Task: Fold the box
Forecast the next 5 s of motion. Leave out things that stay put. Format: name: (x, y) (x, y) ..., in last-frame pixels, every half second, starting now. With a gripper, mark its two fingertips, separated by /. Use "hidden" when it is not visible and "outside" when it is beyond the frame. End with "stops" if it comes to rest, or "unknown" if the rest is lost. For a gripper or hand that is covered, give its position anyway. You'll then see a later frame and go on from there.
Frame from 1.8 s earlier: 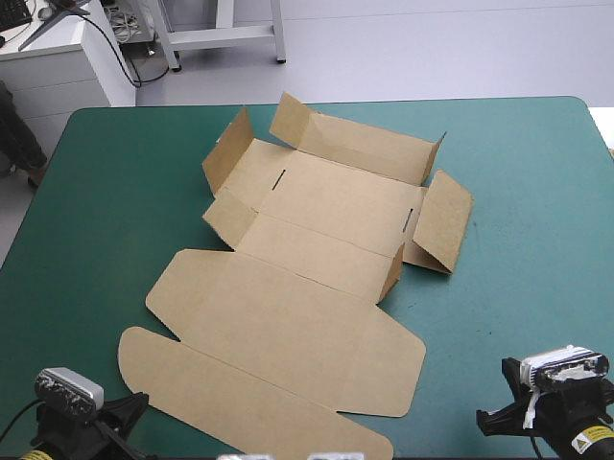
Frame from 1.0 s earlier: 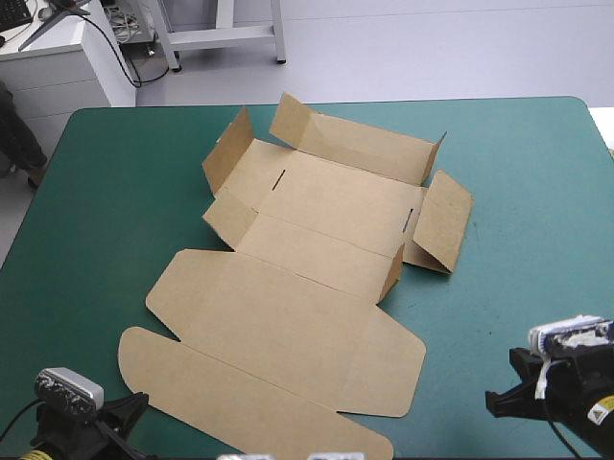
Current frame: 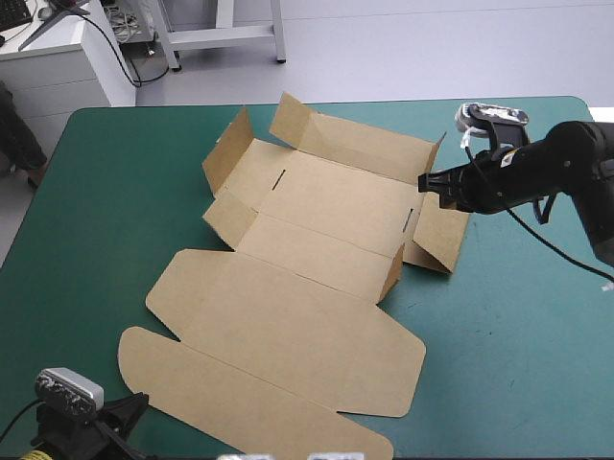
brown cardboard box: (300, 283) (300, 283) (300, 283) (300, 283) (300, 283) (300, 283) (317, 282) (315, 286) (306, 290) (293, 310) (284, 325)
right gripper: (442, 204)/(462, 207) (415, 232)/(448, 235) (402, 246)/(439, 251) (375, 268)/(405, 276) (386, 271)/(397, 274) (391, 273)/(396, 273) (404, 252)/(409, 251) (394, 236)/(398, 234) (376, 222)/(379, 219) (341, 223)/(343, 218) (315, 227)/(316, 222)

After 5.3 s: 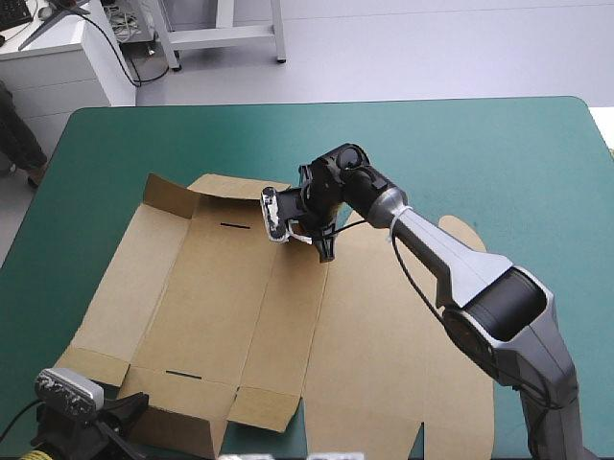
left gripper: (142, 396)/(147, 400) (142, 396)/(147, 400) (142, 396)/(147, 400) (142, 396)/(147, 400) (150, 388)/(154, 392) (167, 340)/(171, 343) (145, 251)/(149, 255) (71, 242)/(75, 247) (45, 253)/(48, 259) (65, 250)/(67, 257) (91, 264)/(88, 273)
right gripper: (311, 230)/(312, 225) (375, 206)/(386, 191) (479, 164)/(503, 147) (540, 246)/(559, 237) (529, 316)/(537, 313) (526, 332)/(531, 330) (526, 332)/(532, 330) (524, 329)/(530, 327) stops

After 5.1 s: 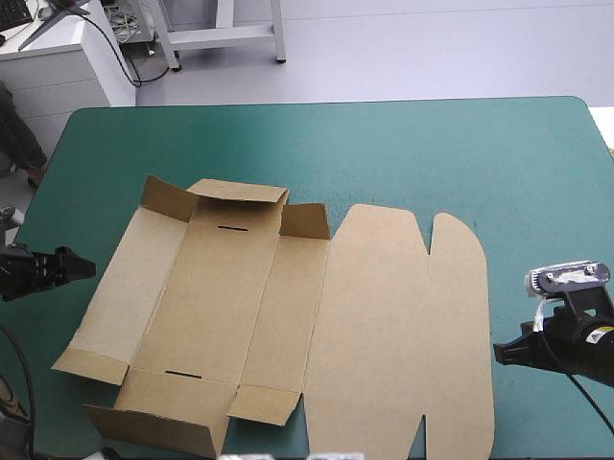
brown cardboard box: (281, 326) (281, 326) (281, 326) (285, 326) (293, 316) (313, 309) (338, 304) (360, 296) (374, 292) stops
left gripper: (94, 266)/(90, 275) (123, 301)/(112, 311) (147, 307)/(131, 318) (142, 311)/(138, 315) (150, 277)/(147, 281) (212, 218)/(210, 221) (279, 180)/(279, 184) (314, 169)/(314, 174) (325, 170)/(325, 175) stops
right gripper: (522, 328)/(528, 326) (522, 328)/(528, 326) (521, 327)/(527, 325) (521, 327)/(527, 325) (521, 327)/(527, 325) (521, 327)/(527, 325) (521, 327)/(527, 325) (521, 327)/(527, 325) (521, 326)/(527, 324) (522, 323)/(527, 321) (518, 293)/(524, 292)

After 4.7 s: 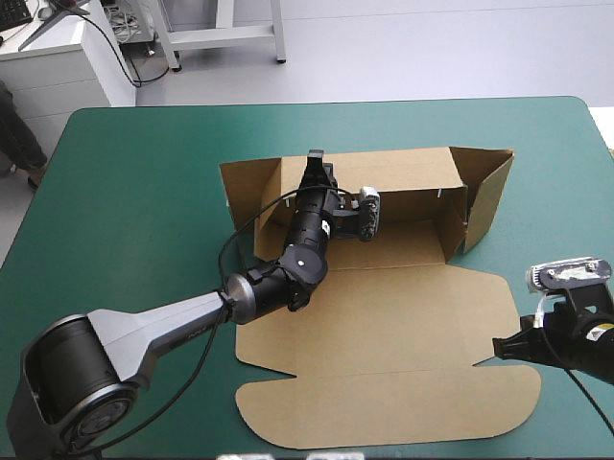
right gripper: (522, 321)/(528, 319) (516, 277)/(522, 276) (510, 232)/(516, 234) (494, 165)/(500, 167) (478, 134)/(484, 135) (472, 154)/(477, 156) (470, 179)/(473, 182) (467, 204)/(469, 208) (462, 216)/(465, 221) (450, 218)/(453, 224) (431, 213)/(433, 219)

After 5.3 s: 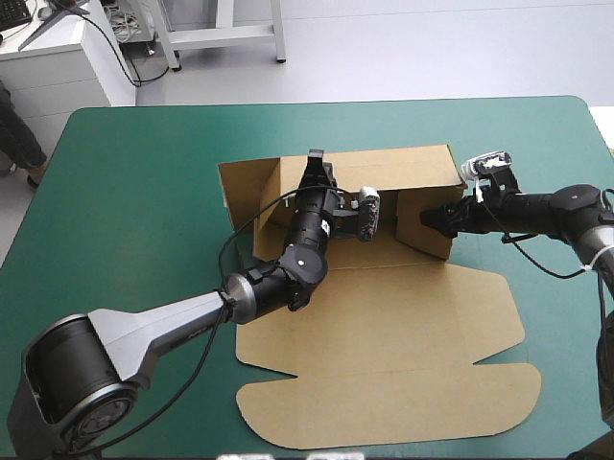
brown cardboard box: (370, 295) (370, 295) (371, 296) (371, 295) (368, 293) (365, 292) (363, 296) (361, 309) (359, 308) (356, 307) (355, 305)
left gripper: (326, 172)/(326, 176) (326, 172)/(326, 176) (325, 172)/(325, 176) (321, 171)/(321, 176) (317, 170)/(317, 175) (318, 167)/(318, 181) (333, 163)/(333, 199) (346, 166)/(344, 209) (272, 161)/(272, 190) (199, 156)/(201, 171) (141, 156)/(144, 160)
right gripper: (420, 216)/(422, 221) (417, 219)/(419, 225) (428, 214)/(439, 210) (434, 208)/(453, 196) (427, 206)/(443, 196) (425, 205)/(434, 201) (425, 205)/(432, 202) (420, 207)/(426, 205) (422, 210)/(428, 208) stops

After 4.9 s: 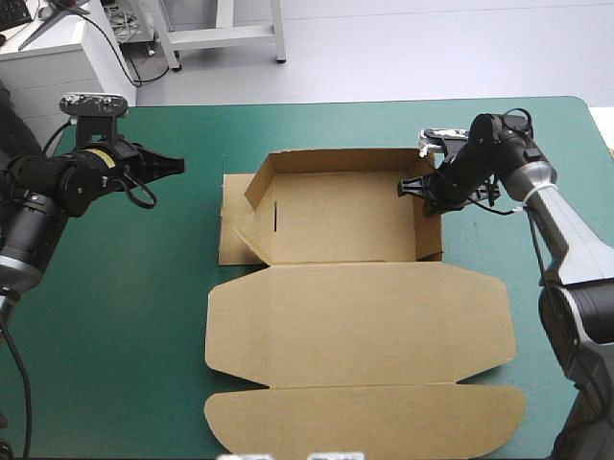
brown cardboard box: (354, 306) (357, 300) (355, 297) (355, 297) (355, 297) (355, 297) (361, 290) (385, 251) (379, 232) (358, 236) (337, 269)
left gripper: (140, 151)/(143, 155) (147, 173)/(150, 176) (148, 177)/(150, 180) (141, 184)/(144, 188) (134, 192)/(137, 196) (132, 194)/(136, 197) (135, 194)/(138, 198) (154, 192)/(157, 197) (192, 178)/(193, 184) (220, 162)/(220, 169) (227, 169)/(227, 175)
right gripper: (425, 215)/(432, 214) (418, 202)/(426, 201) (413, 168)/(443, 166) (407, 184)/(439, 181) (401, 200)/(434, 197) (415, 204)/(425, 202) (423, 194)/(430, 193) (459, 156)/(465, 155) (466, 143)/(472, 142) (444, 144)/(451, 142) (405, 168)/(412, 165)

